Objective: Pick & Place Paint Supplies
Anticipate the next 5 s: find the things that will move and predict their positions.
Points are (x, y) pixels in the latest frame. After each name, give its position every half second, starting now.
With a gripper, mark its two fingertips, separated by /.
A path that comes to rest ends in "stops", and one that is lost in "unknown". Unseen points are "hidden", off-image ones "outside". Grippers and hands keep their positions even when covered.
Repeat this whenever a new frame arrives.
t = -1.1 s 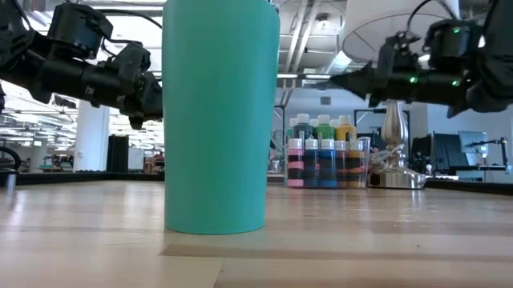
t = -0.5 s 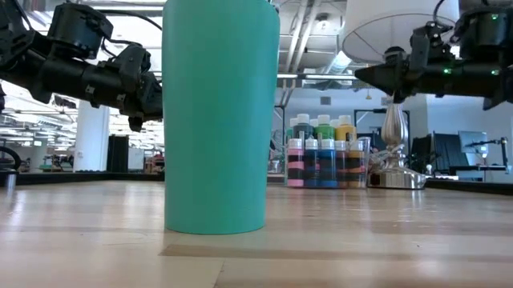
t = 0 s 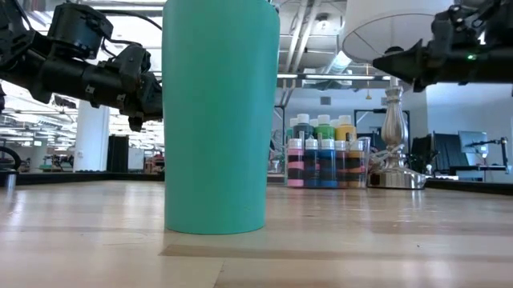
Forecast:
robot's left gripper: (193, 105)/(193, 105) (193, 105)/(193, 105) (202, 89)/(202, 89) (187, 64)/(187, 64) (166, 42)/(166, 42) (152, 23)/(152, 23) (149, 39)/(149, 39) (148, 41)/(148, 41) (147, 55)/(147, 55) (146, 78)/(146, 78) (146, 83)/(146, 83)
robot's right gripper: (370, 64)/(370, 64) (392, 62)/(392, 62) (391, 69)/(391, 69) (390, 72)/(390, 72) (390, 71)/(390, 71) (390, 70)/(390, 70) (390, 70)/(390, 70) (390, 70)/(390, 70) (390, 72)/(390, 72) (390, 81)/(390, 81) (391, 80)/(391, 80)

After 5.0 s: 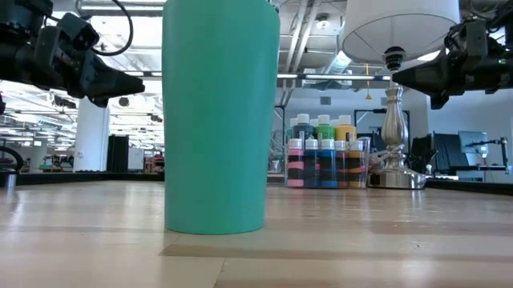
robot's left gripper: (146, 83)/(146, 83) (147, 75)/(147, 75) (148, 72)/(148, 72) (148, 72)/(148, 72) stops

